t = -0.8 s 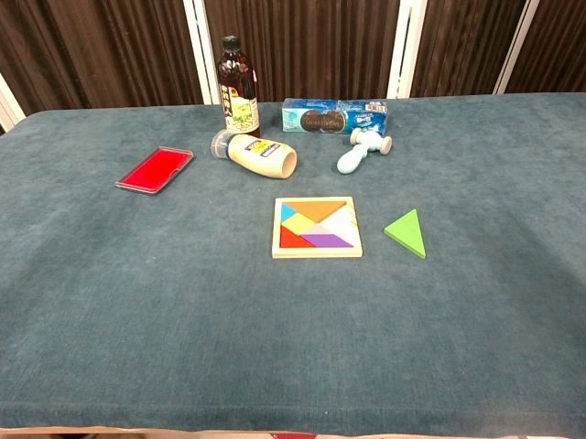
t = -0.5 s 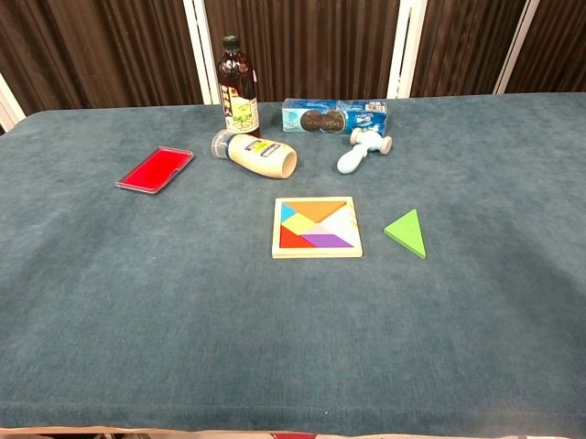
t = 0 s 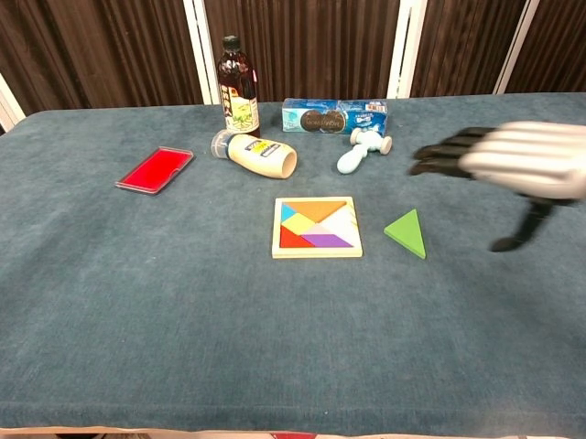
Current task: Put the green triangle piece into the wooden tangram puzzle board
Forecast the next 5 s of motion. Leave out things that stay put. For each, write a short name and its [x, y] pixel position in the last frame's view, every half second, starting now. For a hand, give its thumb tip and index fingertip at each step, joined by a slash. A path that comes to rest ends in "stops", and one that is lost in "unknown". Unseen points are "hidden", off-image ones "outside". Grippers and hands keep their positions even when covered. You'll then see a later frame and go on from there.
green triangle piece: [407, 232] [407, 232] [407, 232] [407, 232] [372, 204] [349, 199] [340, 210] [336, 217] [337, 219] stops
five-fingered robot hand: [493, 247]/[411, 171] [449, 243]/[388, 207] [428, 247]/[385, 223] [424, 245]/[387, 223] [389, 217]/[352, 194] [366, 211]/[330, 188] [356, 221]/[321, 198] [352, 227]/[317, 205] [352, 230]/[316, 209] stops

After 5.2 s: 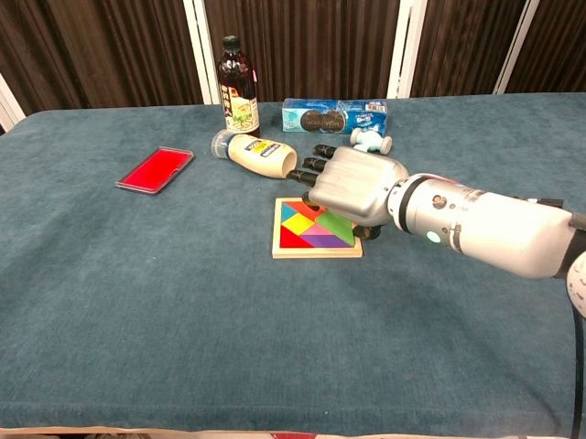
five-fingered robot hand: [355, 231]/[317, 209] [354, 224]/[315, 201] [358, 228]/[319, 206] [361, 245]/[318, 223] [371, 252]/[328, 231] [377, 253]/[333, 233] [378, 244]/[333, 220] [374, 231]/[325, 202] [373, 235]/[325, 206] [380, 237]/[331, 209] [382, 239]/[331, 209]

